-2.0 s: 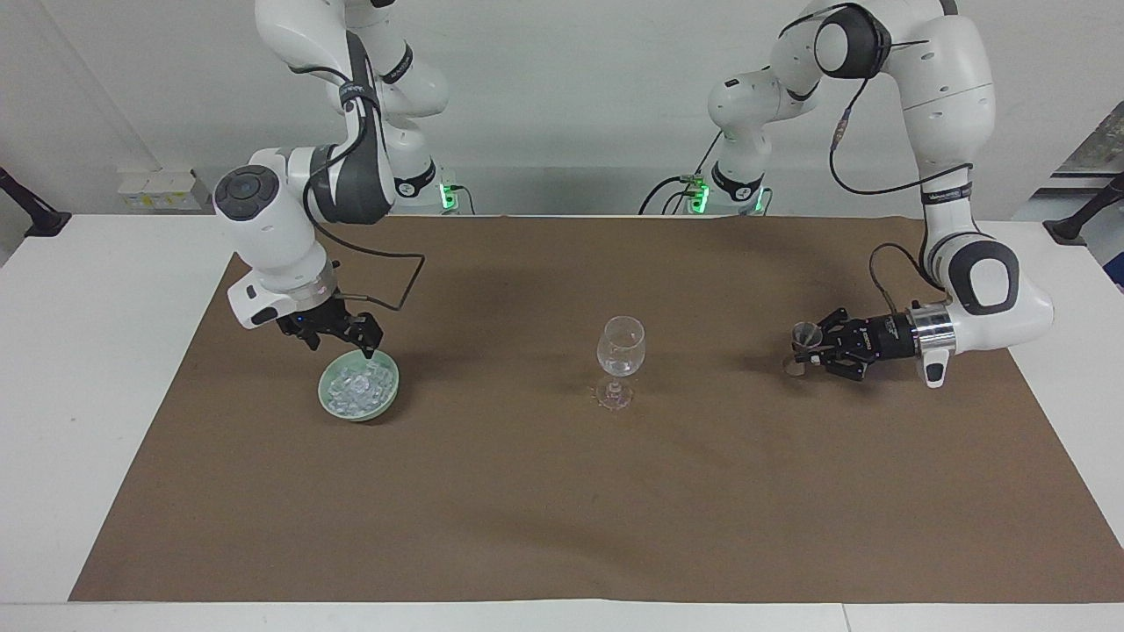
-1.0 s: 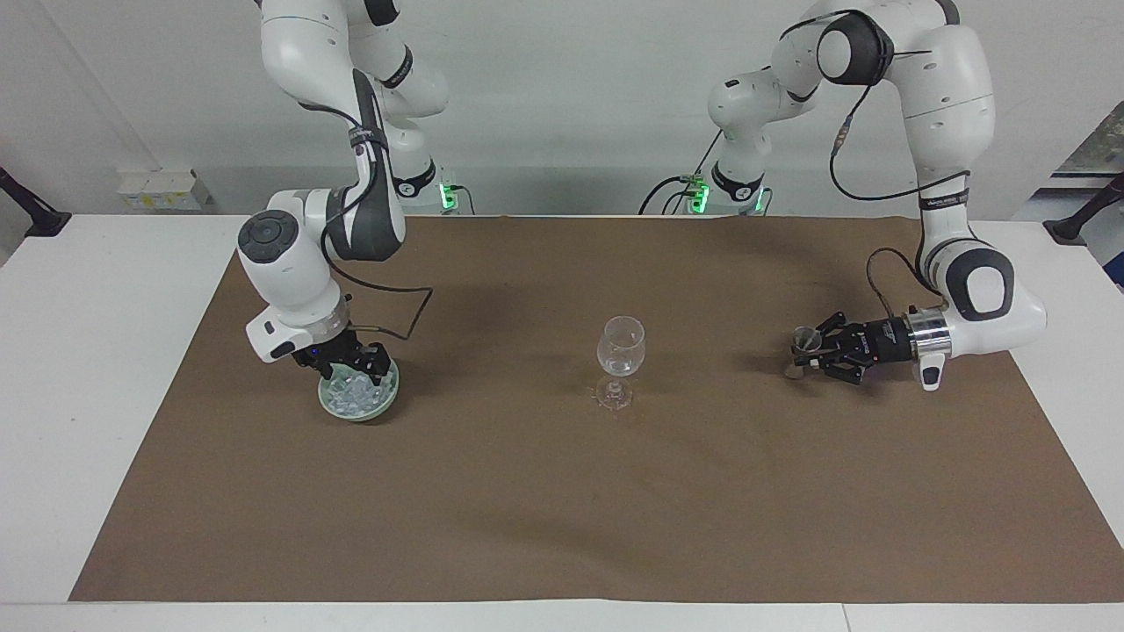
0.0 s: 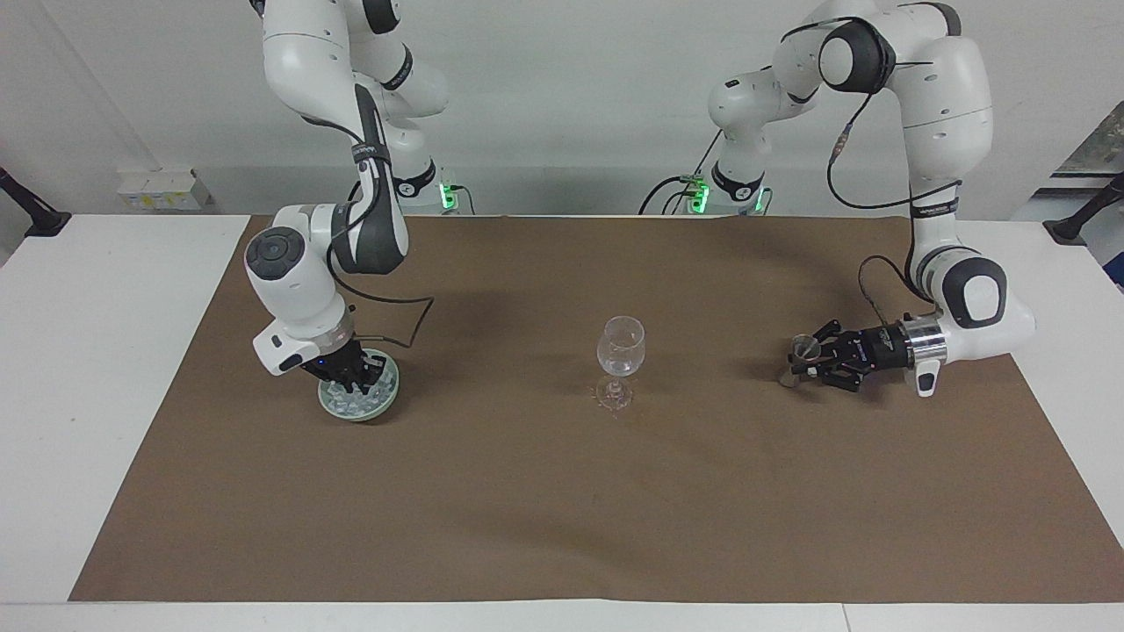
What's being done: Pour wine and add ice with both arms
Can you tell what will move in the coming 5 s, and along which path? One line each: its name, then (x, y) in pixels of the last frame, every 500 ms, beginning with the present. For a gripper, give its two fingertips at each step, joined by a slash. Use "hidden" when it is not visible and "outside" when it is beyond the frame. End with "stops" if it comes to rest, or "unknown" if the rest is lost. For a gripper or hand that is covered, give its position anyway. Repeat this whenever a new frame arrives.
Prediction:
clear ice cube: (355, 388) (354, 389) (342, 374) (326, 333) (311, 298) (304, 289) (313, 280) (367, 269) (438, 259) (505, 266) (570, 286)
left gripper: (348, 391)/(365, 393) (346, 393)/(362, 395) (335, 379)/(351, 381) (317, 338)/(334, 340) (302, 303)/(320, 305) (295, 295)/(314, 296) (302, 285)/(322, 287) (357, 275)/(378, 277) (429, 266)/(448, 268) (496, 273)/(516, 273) (561, 295)/(580, 295)
right gripper: (790, 356)/(794, 370) (789, 356)/(790, 370) (789, 356)/(792, 371) (790, 347)/(798, 378) (812, 334)/(828, 379) (839, 332)/(846, 374) (863, 316)/(861, 354) (870, 291)/(864, 321) (858, 265)/(864, 276) (854, 227)/(911, 220) (865, 198)/(930, 196)

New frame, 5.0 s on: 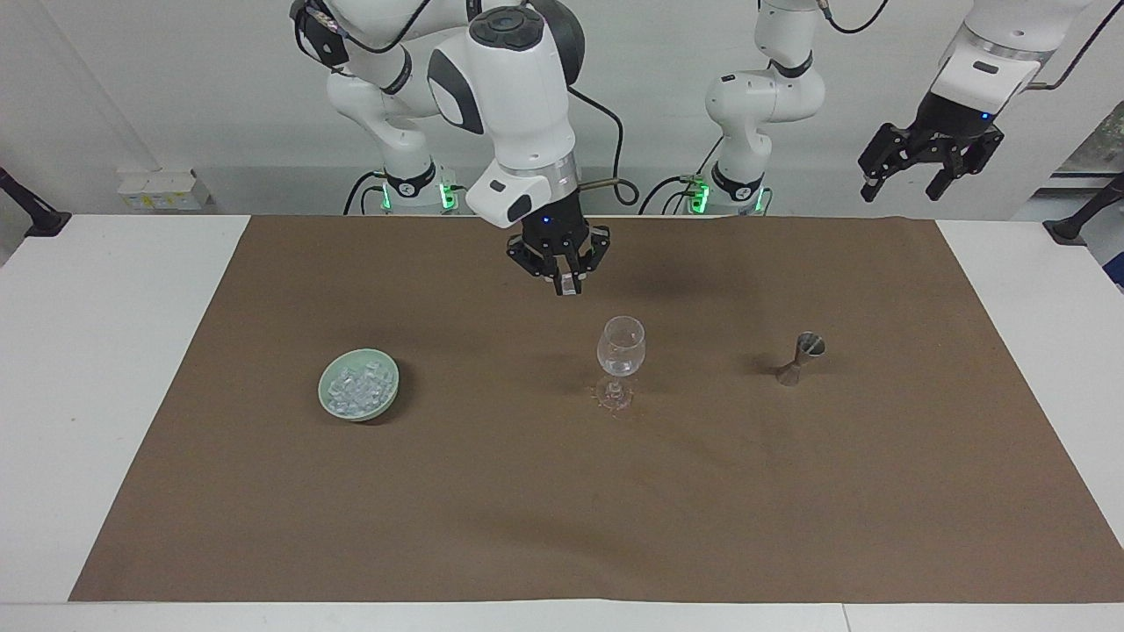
clear ice cube: (567, 284) (608, 309) (624, 322) (626, 331) (625, 336) (624, 340) (621, 358) stops
left gripper: (559, 293)/(578, 293) (601, 318)/(619, 316) (617, 333)/(635, 329) (619, 341)/(636, 338) (617, 345)/(638, 341) (615, 346)/(641, 341) (612, 344)/(638, 339) (618, 335)/(645, 332) (602, 313)/(637, 309) (535, 290)/(593, 291) (429, 255)/(498, 262)

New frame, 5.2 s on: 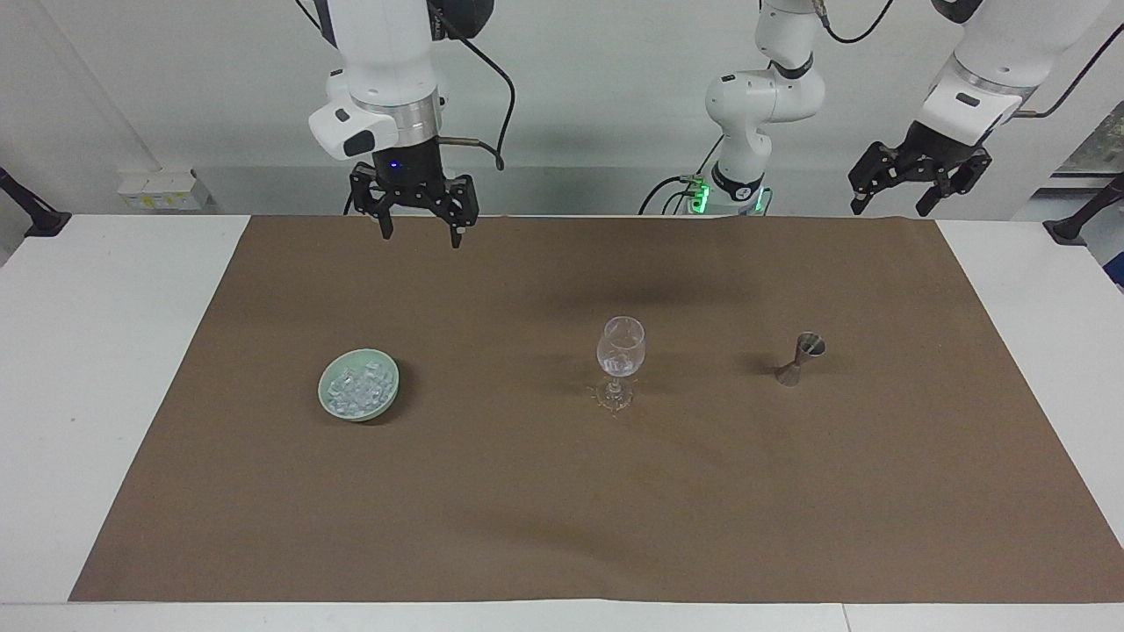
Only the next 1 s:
left gripper: (386, 239)/(457, 248) (307, 222)/(375, 233) (284, 191)/(351, 204)

